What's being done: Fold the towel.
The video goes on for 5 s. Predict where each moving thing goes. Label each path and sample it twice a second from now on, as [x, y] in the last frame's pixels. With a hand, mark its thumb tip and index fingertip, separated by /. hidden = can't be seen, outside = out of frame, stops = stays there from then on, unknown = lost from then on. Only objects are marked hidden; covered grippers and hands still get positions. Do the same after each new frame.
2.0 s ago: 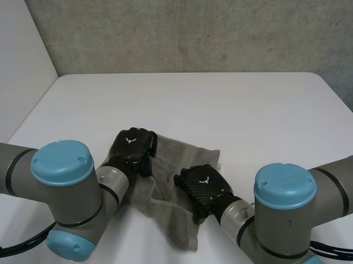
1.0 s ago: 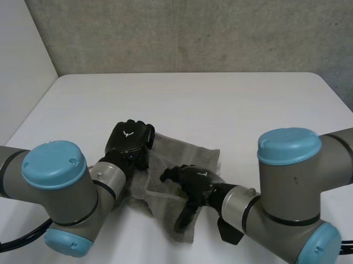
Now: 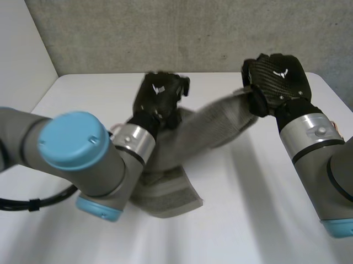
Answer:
grey towel: [179, 153] [190, 158] [190, 160] [207, 58] [189, 120] [188, 134] [189, 134] [189, 136] [191, 143] [193, 150] [199, 156]
left hand: [174, 125]/[186, 95] [142, 137]/[154, 80] [137, 157]/[147, 139] [99, 24]/[103, 8] [110, 144]/[118, 125] [110, 174]/[123, 142] [99, 167]/[110, 138] [97, 170]/[109, 144] [77, 158]/[89, 132] [57, 145]/[70, 120] [88, 148]/[103, 123]
right hand: [255, 109]/[247, 87] [311, 132]/[304, 112] [305, 139]/[297, 121] [338, 5]/[335, 0] [280, 131]/[265, 109] [296, 155]/[280, 129] [305, 154]/[289, 127] [308, 153]/[292, 127] [325, 143]/[308, 122] [341, 133]/[324, 118] [323, 132]/[307, 117]

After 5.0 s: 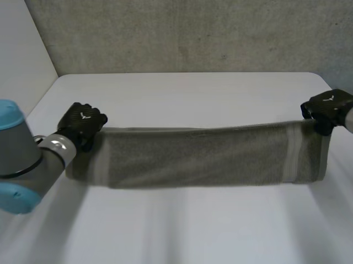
grey towel: [199, 156] [196, 150] [196, 150] [215, 152] [231, 155] [205, 156] [197, 156] [198, 157] [195, 158] [193, 160] [190, 162]
left hand: [88, 148]/[103, 123] [100, 135]/[115, 95] [97, 139]/[108, 89] [113, 160]/[124, 108] [111, 153]/[122, 99] [116, 141]/[126, 85] [138, 140]/[151, 82] [156, 161]/[170, 109] [160, 164]/[172, 112] [163, 166]/[174, 114] [164, 163]/[174, 109]
right hand: [323, 132]/[307, 117] [301, 139]/[287, 101] [304, 161]/[285, 120] [303, 175]/[290, 152] outside [189, 133]/[168, 109] [206, 160]/[178, 127] [256, 177]/[244, 151] [243, 172]/[228, 140] [230, 168]/[213, 130] [222, 158]/[205, 114]

